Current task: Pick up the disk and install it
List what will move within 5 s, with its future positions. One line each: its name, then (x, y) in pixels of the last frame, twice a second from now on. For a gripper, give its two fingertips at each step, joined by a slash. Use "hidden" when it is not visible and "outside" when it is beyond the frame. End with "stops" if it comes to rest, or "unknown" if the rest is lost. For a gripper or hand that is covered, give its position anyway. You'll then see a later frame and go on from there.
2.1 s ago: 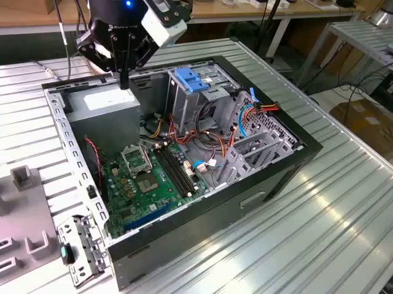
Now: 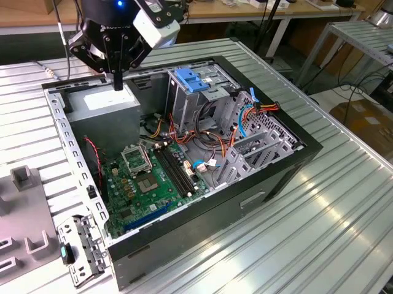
gripper: (120, 89)/(120, 89) (118, 89)/(118, 89) (116, 90)/(116, 90) (115, 90)/(115, 90) (113, 90)/(113, 90) (111, 91)/(110, 91) (108, 91)/(108, 91) (107, 92)/(106, 92) (104, 92)/(104, 92) (102, 93)/(102, 93) (99, 93)/(99, 93)

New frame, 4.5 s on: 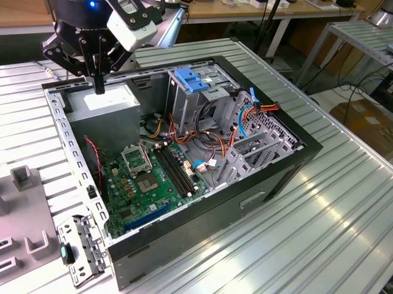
gripper: (102, 93)/(102, 93) (99, 93)/(99, 93) (97, 94)/(97, 94) (94, 95)/(93, 95) (92, 95)/(91, 95) (89, 95)/(89, 96) (87, 96)/(87, 96) (84, 97)/(84, 97) (81, 97)/(81, 97) (77, 98)/(77, 98) (74, 99)/(73, 99)

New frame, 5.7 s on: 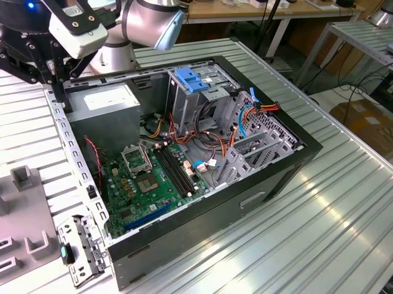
gripper: (65, 101)/(64, 101) (61, 102)/(61, 102) (57, 102)/(57, 103) (54, 103)/(53, 103) (50, 104)/(50, 104) (46, 105)/(46, 105) (42, 106)/(41, 106) (37, 107)/(37, 107) (32, 108)/(32, 108) (27, 109)/(27, 109) (20, 111)/(20, 111)

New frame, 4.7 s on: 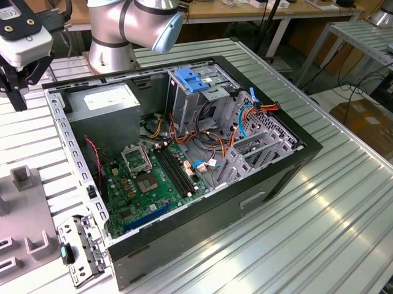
gripper: (24, 110)/(24, 110) (18, 111)/(18, 111) (14, 112)/(13, 112) (6, 114)/(5, 114) outside outside outside outside outside outside outside

